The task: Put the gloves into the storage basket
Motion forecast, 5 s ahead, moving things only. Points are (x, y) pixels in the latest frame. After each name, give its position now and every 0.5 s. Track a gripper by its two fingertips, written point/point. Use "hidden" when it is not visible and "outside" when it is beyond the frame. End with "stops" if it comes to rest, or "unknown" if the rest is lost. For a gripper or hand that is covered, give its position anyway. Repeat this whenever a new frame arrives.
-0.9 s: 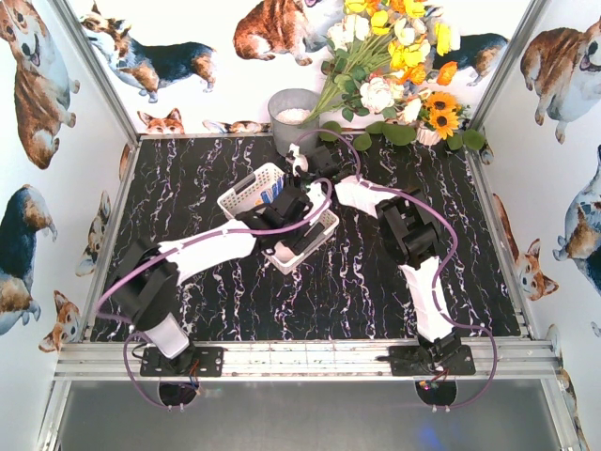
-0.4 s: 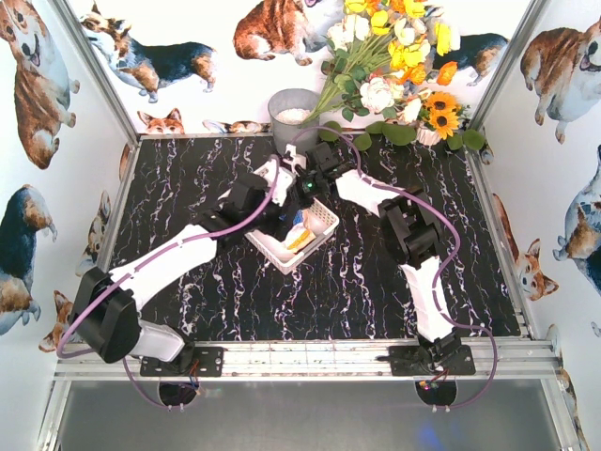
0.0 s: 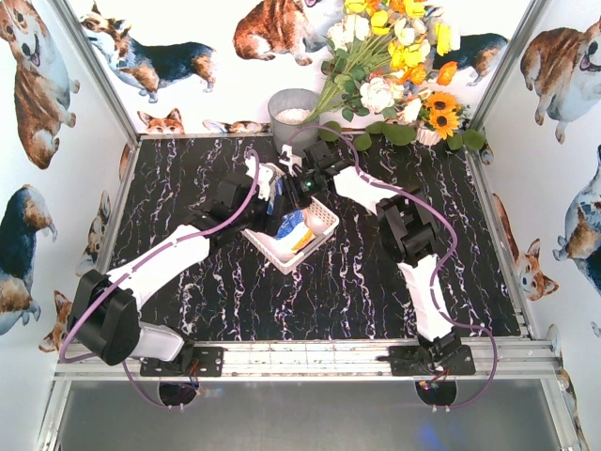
left gripper: (273, 235)/(284, 205) (269, 234)/(278, 200) (269, 233)/(274, 198) (278, 227)/(280, 193) (286, 221)/(288, 190) (293, 214)/(293, 189) (293, 212)/(292, 186) (288, 208)/(286, 177) (246, 199)/(241, 172) (205, 226)/(195, 202) (202, 239)/(159, 224)
right gripper: (285, 192)/(296, 210) (284, 190)/(296, 210) (288, 183)/(297, 204) (299, 191)/(305, 219) (304, 201)/(307, 230) (303, 205)/(304, 233) (302, 205)/(302, 234) (301, 199)/(301, 231) (346, 200)/(342, 231) (397, 216)/(389, 244) (395, 227)/(395, 250)

